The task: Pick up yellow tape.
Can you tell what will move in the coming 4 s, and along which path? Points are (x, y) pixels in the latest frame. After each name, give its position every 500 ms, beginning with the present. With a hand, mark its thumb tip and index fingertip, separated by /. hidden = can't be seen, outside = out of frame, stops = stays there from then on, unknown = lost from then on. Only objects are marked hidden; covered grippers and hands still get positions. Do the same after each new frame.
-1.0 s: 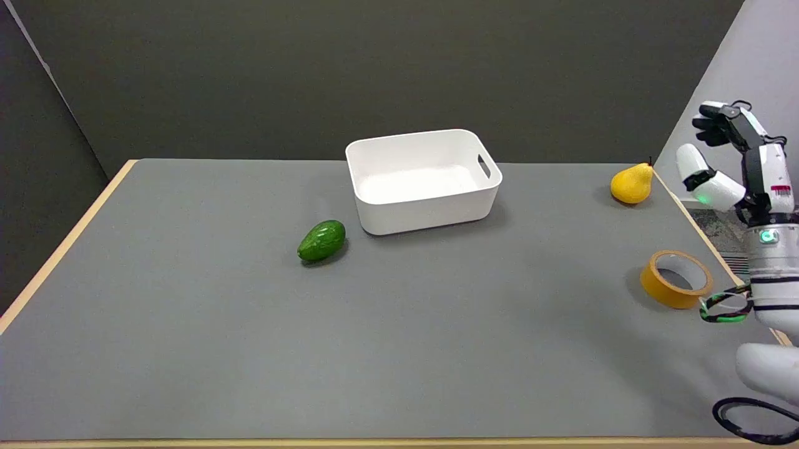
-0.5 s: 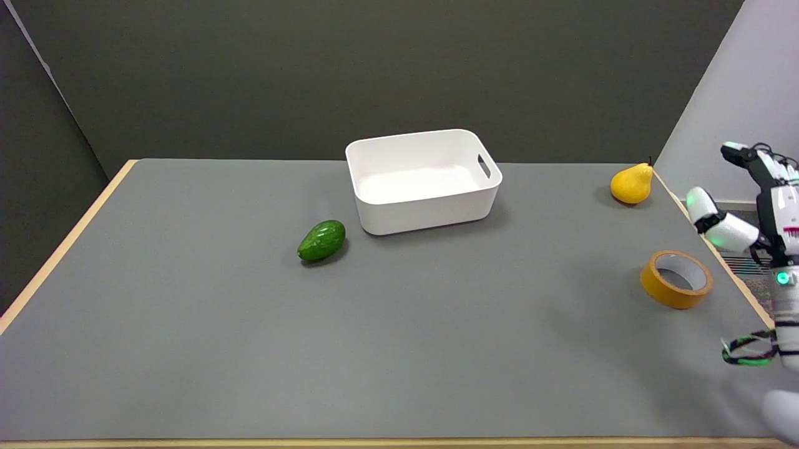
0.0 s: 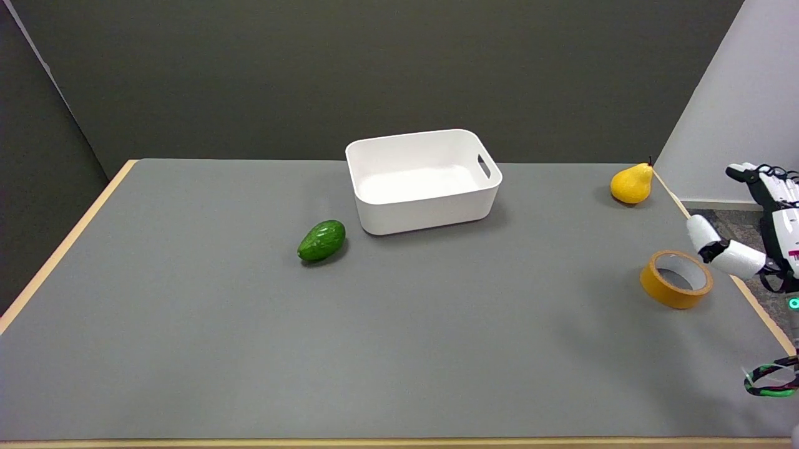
yellow tape roll: (677, 279) (677, 279) (677, 279) (677, 279) (677, 279) (677, 279) (672, 283) (659, 272) (644, 227)
white robot hand: (694, 218)/(728, 170) (679, 227)/(705, 177) (667, 254)/(697, 206) (655, 273)/(690, 223) (645, 277)/(680, 230) (635, 281)/(670, 238) (629, 288)/(659, 248) (620, 279)/(647, 239) (602, 239)/(637, 193)

